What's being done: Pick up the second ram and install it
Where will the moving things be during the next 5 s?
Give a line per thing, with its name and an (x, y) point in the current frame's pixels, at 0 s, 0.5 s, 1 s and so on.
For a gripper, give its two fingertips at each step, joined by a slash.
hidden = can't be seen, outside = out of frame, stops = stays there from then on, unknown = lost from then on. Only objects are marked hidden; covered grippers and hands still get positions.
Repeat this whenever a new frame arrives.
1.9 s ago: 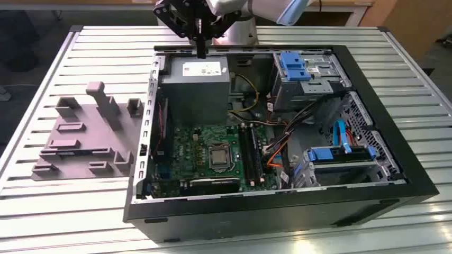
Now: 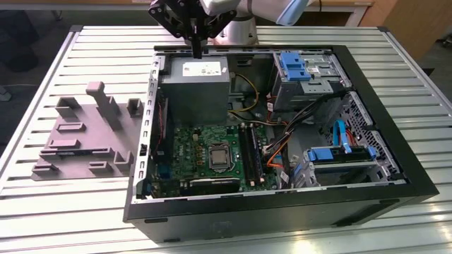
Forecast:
gripper: (198, 58)/(198, 58) (196, 58)/(195, 58) (194, 58)/(193, 58) (192, 58)/(192, 58) (191, 58)/(190, 58) (189, 58)/(189, 58) (188, 58)/(188, 58) (187, 58)/(186, 58) stops

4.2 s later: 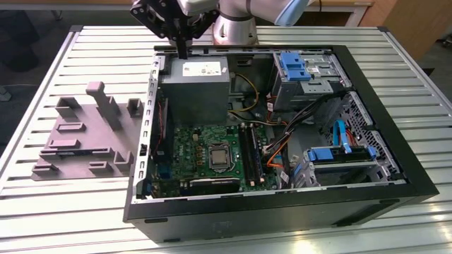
gripper: (185, 58)/(185, 58) (184, 59)/(184, 59) (183, 59)/(182, 59) (182, 59)/(181, 59) (181, 59)/(180, 59) (180, 59)/(179, 59) (179, 59)/(179, 59) (178, 59)/(178, 59) stops

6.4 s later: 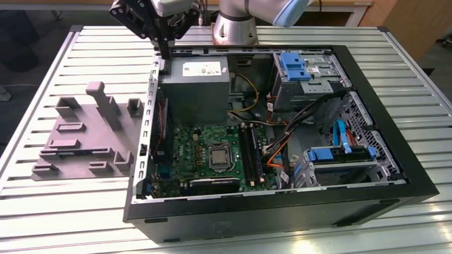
gripper: (169, 59)/(168, 59) (167, 59)/(167, 59) (166, 59)/(165, 59) (164, 59)/(163, 59) (162, 60)/(162, 60) (160, 60)/(160, 60) (159, 60)/(158, 60) (157, 60)/(157, 60) (156, 60)/(155, 60) (154, 61)/(153, 61) (151, 61)/(151, 61)

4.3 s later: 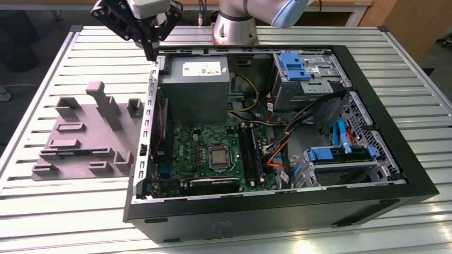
gripper: (154, 60)/(154, 60) (152, 61)/(152, 61) (149, 61)/(149, 61) (145, 61)/(145, 61) (141, 61)/(140, 61) (136, 61)/(136, 61) (132, 62)/(131, 62) (126, 62)/(126, 62) (122, 62)/(121, 62) (117, 62)/(116, 62) (111, 63)/(111, 63)

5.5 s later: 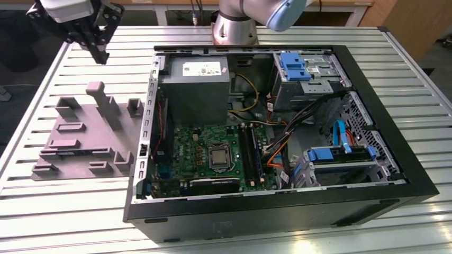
gripper: (105, 63)/(105, 63) (99, 63)/(99, 63) (95, 64)/(94, 64) (90, 65)/(89, 65) (85, 66)/(85, 66) (80, 67)/(79, 67) (78, 67)/(77, 67) (77, 67)/(77, 67) (72, 68)/(71, 68) (59, 69)/(58, 69) (49, 72)/(49, 72)

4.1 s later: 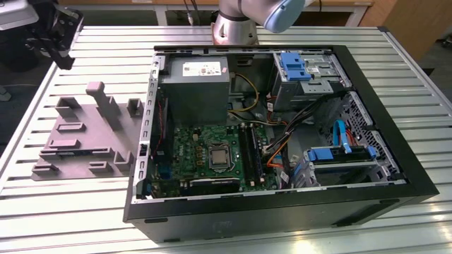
gripper: (70, 68)/(69, 68) (56, 69)/(56, 69) (48, 73)/(47, 73) (41, 77)/(40, 77) (34, 80)/(34, 80) (30, 81)/(29, 81) stops

